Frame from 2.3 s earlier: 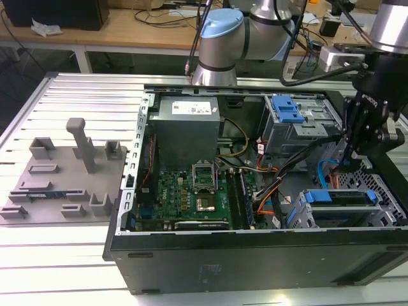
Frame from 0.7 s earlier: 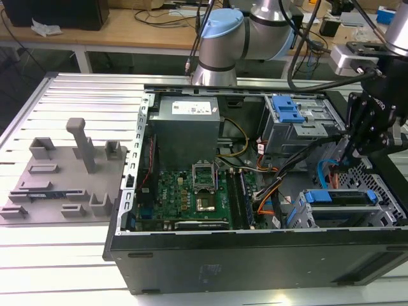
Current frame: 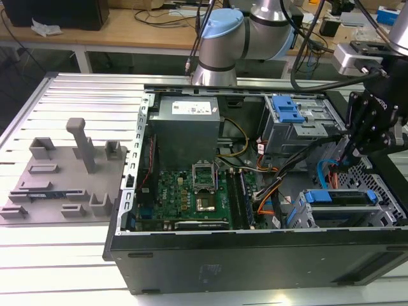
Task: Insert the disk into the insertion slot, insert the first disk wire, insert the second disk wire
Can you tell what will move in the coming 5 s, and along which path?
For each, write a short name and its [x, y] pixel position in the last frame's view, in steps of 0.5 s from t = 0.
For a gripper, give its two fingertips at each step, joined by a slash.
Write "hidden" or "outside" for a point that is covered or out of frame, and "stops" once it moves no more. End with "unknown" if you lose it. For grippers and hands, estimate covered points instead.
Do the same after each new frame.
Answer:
orange and red disk power cable: [333, 173] [333, 173] [334, 173] [334, 173] [335, 173] [335, 173] [335, 173] [337, 174] [340, 175] stops
gripper: [348, 159]/[350, 161] [349, 159]/[350, 162] [349, 159]/[350, 162] [351, 163]/[353, 166] [353, 165]/[354, 169] [353, 166]/[354, 169] [353, 166]/[355, 170] [357, 173]/[359, 177] [359, 176]/[361, 179] [360, 178]/[361, 182] [360, 180]/[362, 183]

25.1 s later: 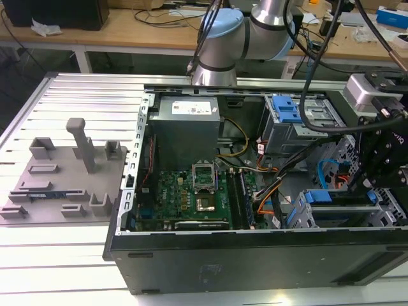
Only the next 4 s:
gripper: [357, 185]/[359, 189] [356, 186]/[358, 189] [355, 188]/[357, 191] [355, 183]/[360, 193] [363, 173]/[369, 183] [366, 169]/[372, 180] stops

